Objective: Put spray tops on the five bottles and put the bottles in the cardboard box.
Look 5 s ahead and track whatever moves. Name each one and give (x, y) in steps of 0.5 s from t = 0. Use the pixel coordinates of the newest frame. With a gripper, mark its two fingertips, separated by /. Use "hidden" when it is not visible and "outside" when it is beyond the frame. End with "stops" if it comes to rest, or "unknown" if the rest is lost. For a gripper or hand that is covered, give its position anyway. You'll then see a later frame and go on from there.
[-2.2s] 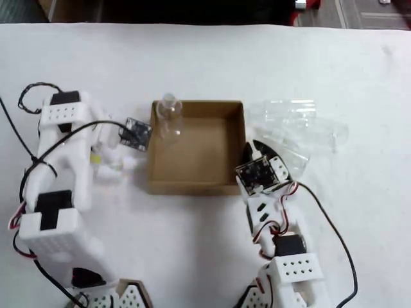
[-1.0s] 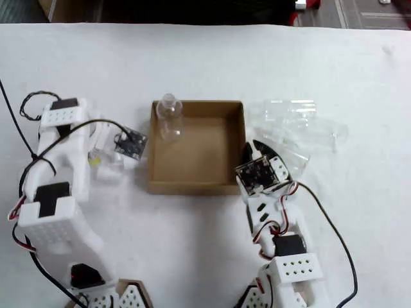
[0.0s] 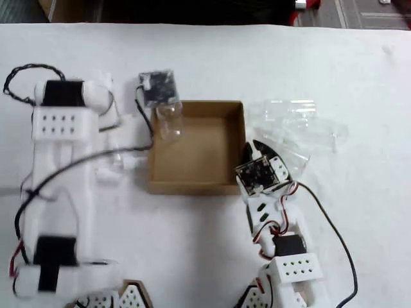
clear plastic bottle: hidden (134, 141) (151, 135) (175, 127) (194, 119) (198, 115) (196, 114) stops
left gripper: (83, 131)/(90, 139) (131, 120)/(140, 130) (157, 109)/(168, 117) (175, 98)/(186, 102) (198, 86)/(208, 88) (205, 85)/(215, 86) (202, 84)/(212, 83) (206, 69)/(222, 72) (212, 51)/(236, 57) (206, 34)/(238, 43) (113, 69)/(154, 72)
right gripper: (248, 142)/(254, 140) (260, 137)/(266, 136) (265, 135)/(270, 134) stops

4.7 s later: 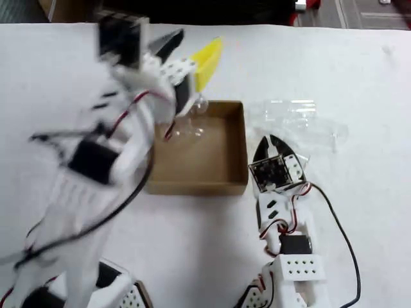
left gripper: (183, 29)/(221, 37) (86, 90)/(127, 89) (67, 127)/(98, 117) (81, 129)/(111, 122) (85, 130)/(116, 123) (103, 130)/(133, 130) (91, 128)/(107, 126) (96, 127)/(105, 126) (98, 127)/(106, 127) (99, 128)/(107, 128) (100, 130)/(108, 130)
right gripper: (265, 135)/(270, 134) (265, 135)/(270, 134) (265, 135)/(270, 134) (268, 134)/(283, 132) (274, 132)/(304, 128) (280, 132)/(315, 129) (288, 132)/(316, 129) (282, 134)/(296, 133) (279, 135)/(291, 133) stops

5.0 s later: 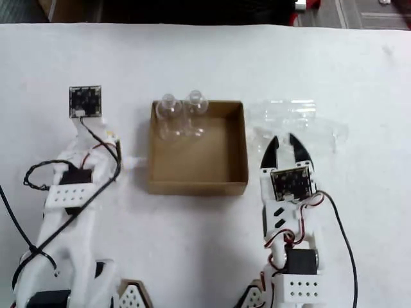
right gripper: (276, 135)/(290, 133) (277, 135)/(285, 133) (276, 136)/(281, 135) (275, 137)/(280, 136) (282, 130)/(289, 127) (289, 123)/(298, 117) (290, 124)/(300, 116) (290, 127)/(301, 117) (288, 131)/(299, 119) (288, 130)/(295, 122) (288, 126)/(295, 119)

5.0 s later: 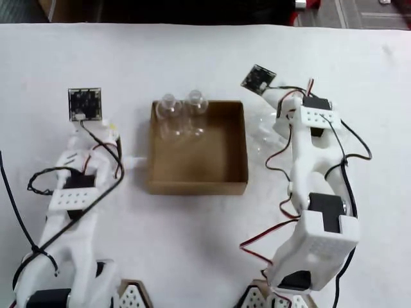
clear plastic bottle: (320, 132) (320, 133) (320, 133) (320, 133) (320, 133) (321, 137) (326, 148) (336, 162) (347, 173) (360, 175) (361, 174)
clear plastic bottle: (281, 114) (281, 114) (281, 114) (281, 114) (281, 114) (280, 110) (277, 104) stops
right gripper: (288, 126)/(295, 119) (293, 120)/(301, 111) (304, 132)/(308, 116) (308, 136)/(312, 117) (327, 135)/(332, 116) (324, 132)/(329, 113) (335, 136)/(342, 116) (360, 150)/(368, 131) (363, 160)/(370, 141) (331, 160)/(335, 141) (330, 168)/(333, 158)

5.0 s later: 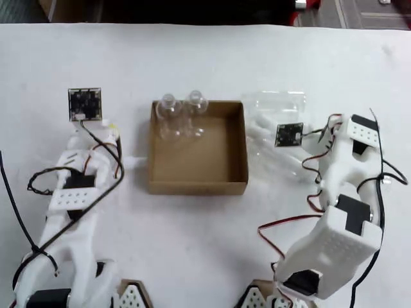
clear plastic bottle: (361, 174) (364, 169) (338, 152) (304, 131) (270, 110) (250, 107) (234, 108) (229, 109) (226, 109) (225, 112) (224, 113)
right gripper: (330, 168)/(333, 158) (334, 154)/(338, 144) (311, 130)/(317, 121) (281, 104)/(291, 96) (250, 78)/(265, 71) (242, 73)/(256, 70) (239, 74)/(251, 75) (232, 77)/(244, 78) (224, 81)/(236, 80) (218, 86)/(230, 84) (217, 88)/(235, 85)

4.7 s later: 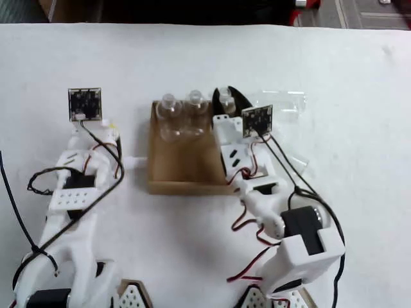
clear plastic bottle: (276, 102) (276, 102) (276, 102) (276, 102) (276, 102) (276, 102) (276, 102) (276, 102) (277, 104) (313, 108) (339, 110)
right gripper: (216, 88)/(229, 86) (217, 88)/(239, 84) (217, 87)/(248, 82) (218, 80)/(250, 74) (266, 57)/(301, 59) (289, 70)/(321, 69) (283, 98)/(306, 84) (270, 111)/(289, 92) (266, 116)/(279, 92) (303, 119)/(316, 95) (331, 121)/(344, 98)

